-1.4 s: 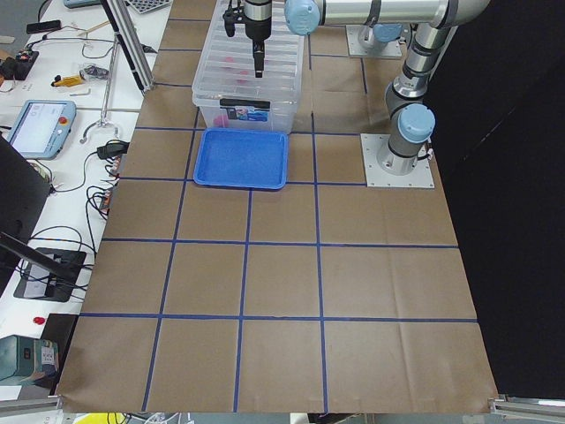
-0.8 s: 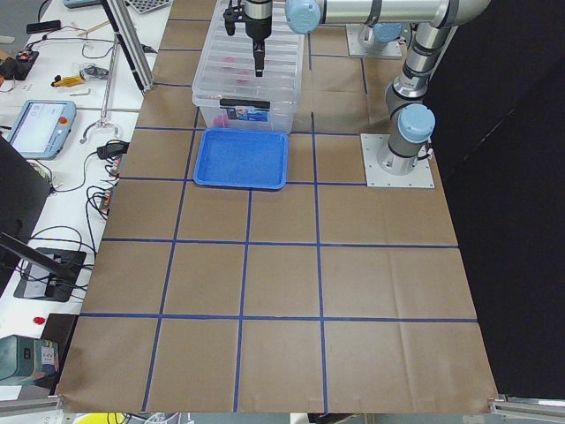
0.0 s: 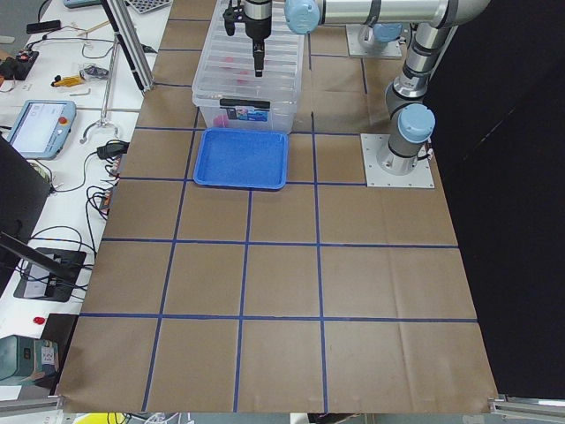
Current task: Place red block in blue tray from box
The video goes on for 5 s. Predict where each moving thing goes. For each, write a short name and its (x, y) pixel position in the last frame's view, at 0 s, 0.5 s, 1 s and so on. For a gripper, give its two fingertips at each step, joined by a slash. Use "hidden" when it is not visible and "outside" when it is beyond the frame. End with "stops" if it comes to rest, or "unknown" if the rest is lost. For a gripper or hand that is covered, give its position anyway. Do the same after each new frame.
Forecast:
clear plastic box lid: (252, 47) (252, 47) (252, 47) (252, 47) (252, 46) (252, 45) (252, 45) (252, 43) (253, 41) (253, 37) (254, 34)
robot's right gripper: outside outside outside outside outside (274, 5)/outside (276, 6)/outside (276, 4)/outside outside outside outside

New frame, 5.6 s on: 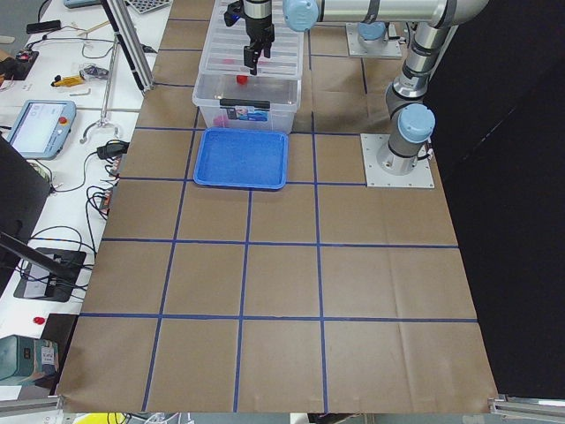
clear plastic box lid: (254, 31) (255, 28) (255, 25) (256, 22) stops
robot's left gripper: (254, 75)/(267, 59) (251, 77)/(270, 64) (246, 79)/(269, 71) (240, 77)/(264, 75) (244, 87)/(267, 86) (242, 99)/(264, 98) (245, 108)/(265, 106) (246, 113)/(262, 112) (246, 110)/(254, 109) (245, 93)/(254, 92) (244, 86)/(253, 85)

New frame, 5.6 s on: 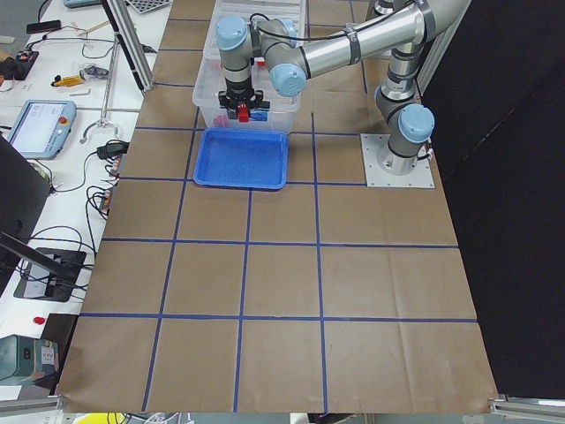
red block: (243, 114) (239, 137) (240, 145) (241, 153) (242, 161) stops
robot's left gripper: (240, 116)/(249, 115) (238, 138)/(247, 138) (240, 153)/(248, 153) (239, 163)/(247, 163) (228, 147)/(251, 146) (231, 100)/(256, 94) (244, 78)/(267, 66) (250, 70)/(262, 54) (256, 69)/(256, 52) (261, 71)/(254, 53) (262, 71)/(255, 53)

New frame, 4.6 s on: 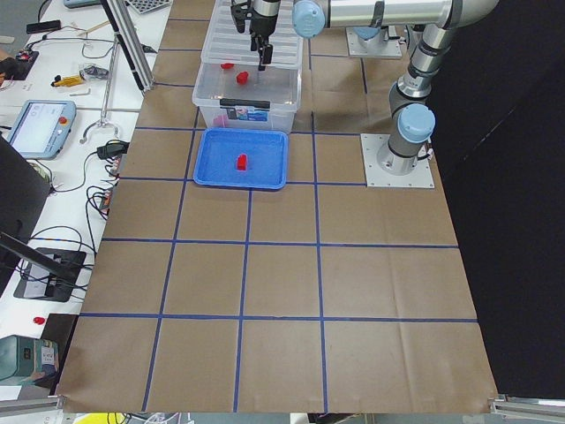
clear plastic box lid: (255, 23) (255, 24) (255, 25) (255, 27) (254, 29) (254, 32) (253, 35) (252, 39) (252, 42) stops
robot's left gripper: (261, 70)/(254, 53) (262, 71)/(254, 53) (264, 70)/(260, 53) (271, 67)/(270, 50) stops
robot's right gripper: outside outside outside outside outside outside (273, 2)/outside (273, 4)/outside stops

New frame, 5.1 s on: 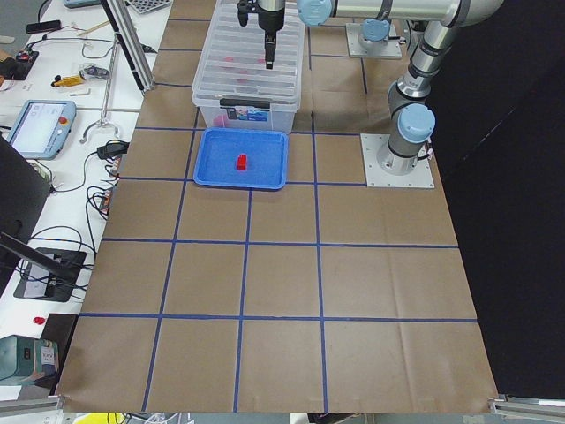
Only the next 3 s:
robot's right gripper: (272, 6)/(273, 2) outside outside outside stops

